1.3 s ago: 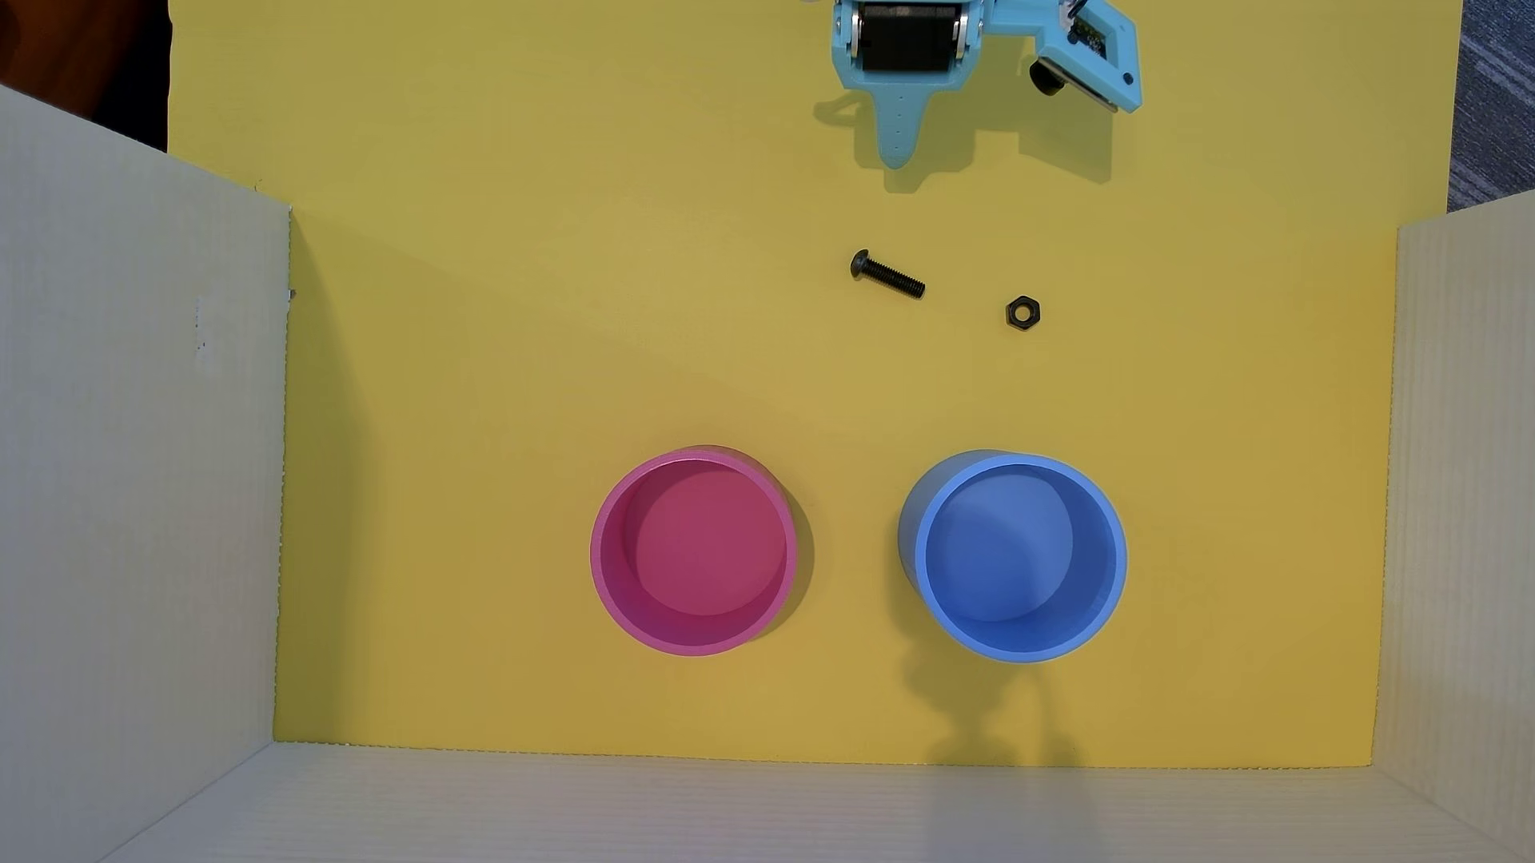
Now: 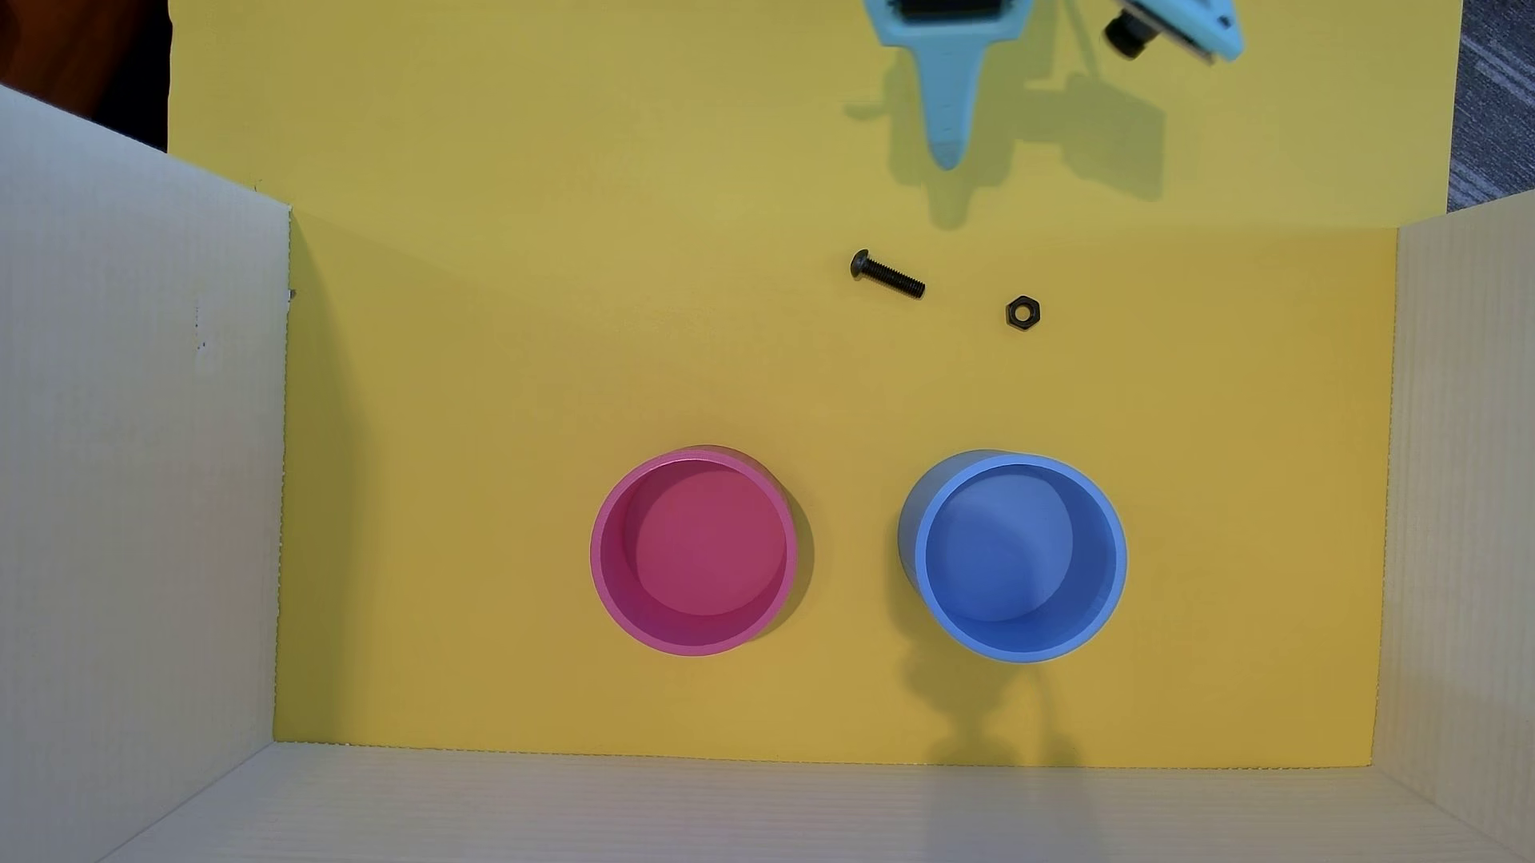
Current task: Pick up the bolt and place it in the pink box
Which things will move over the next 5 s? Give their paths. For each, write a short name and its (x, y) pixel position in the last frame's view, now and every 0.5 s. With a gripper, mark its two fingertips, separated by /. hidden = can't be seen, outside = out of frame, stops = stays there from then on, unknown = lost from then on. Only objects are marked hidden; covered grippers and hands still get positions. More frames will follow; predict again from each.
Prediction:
black bolt: (887, 276) (887, 276) (887, 276) hidden hidden hidden hidden hidden (799, 372) hidden hidden
gripper: (938, 150)/(938, 150) (948, 197)/(948, 198) (918, 242)/(918, 244) (900, 244)/(904, 286) (878, 245)/(878, 287) (870, 250)/(870, 291) (865, 248)/(864, 287) (864, 260)/(863, 266) (808, 333)/(808, 339) (720, 461)/(718, 467) (706, 524)/(704, 530)

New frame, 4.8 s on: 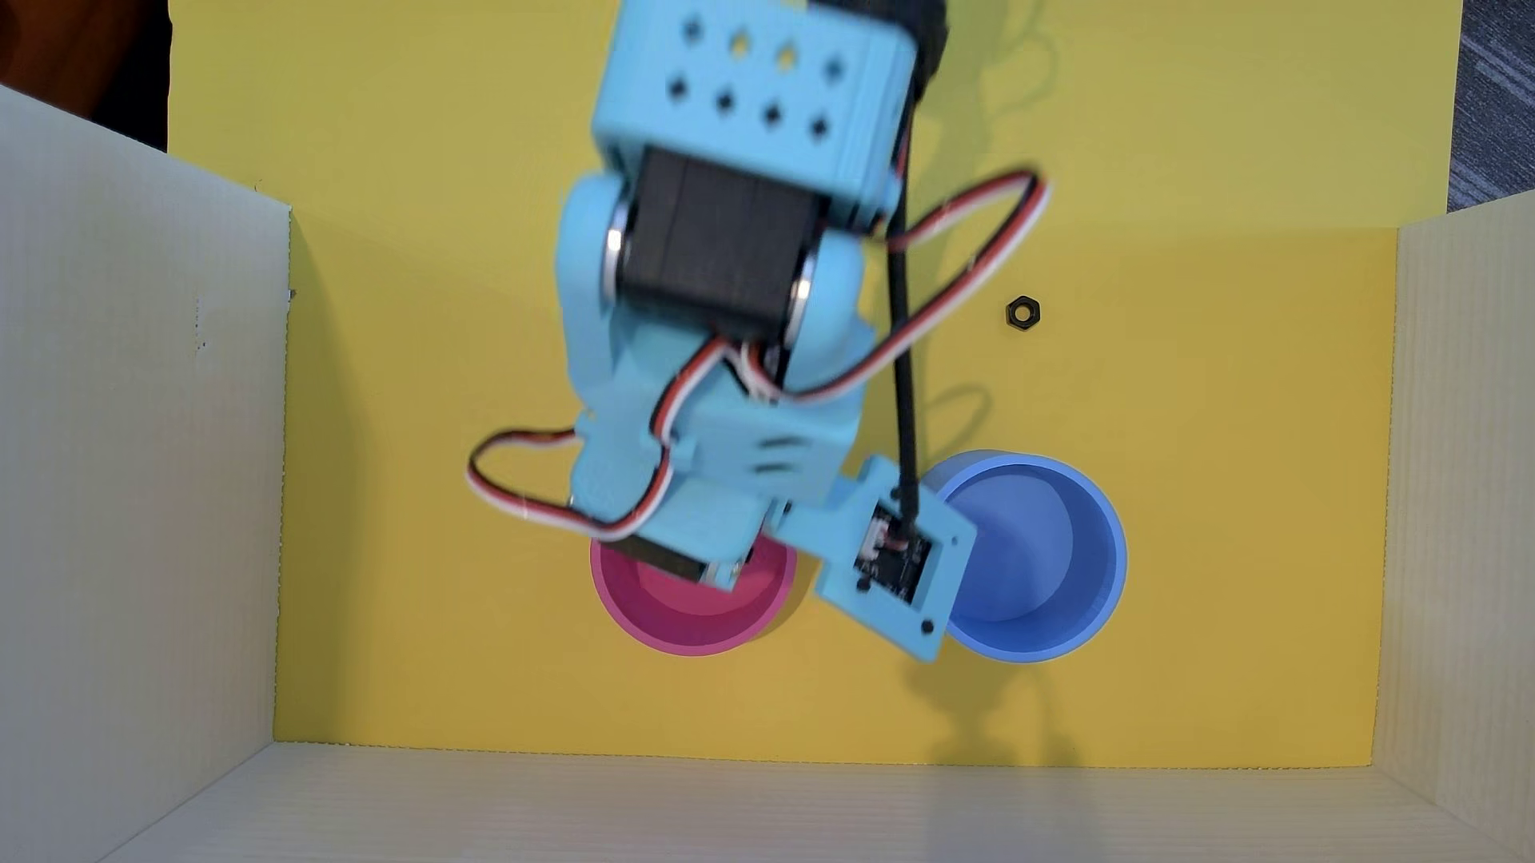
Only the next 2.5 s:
gripper: (707, 518)/(704, 525) (706, 522)/(704, 528) (710, 508)/(697, 555) (738, 370)/(738, 371) (865, 227)/(865, 227) (924, 189)/(924, 190)

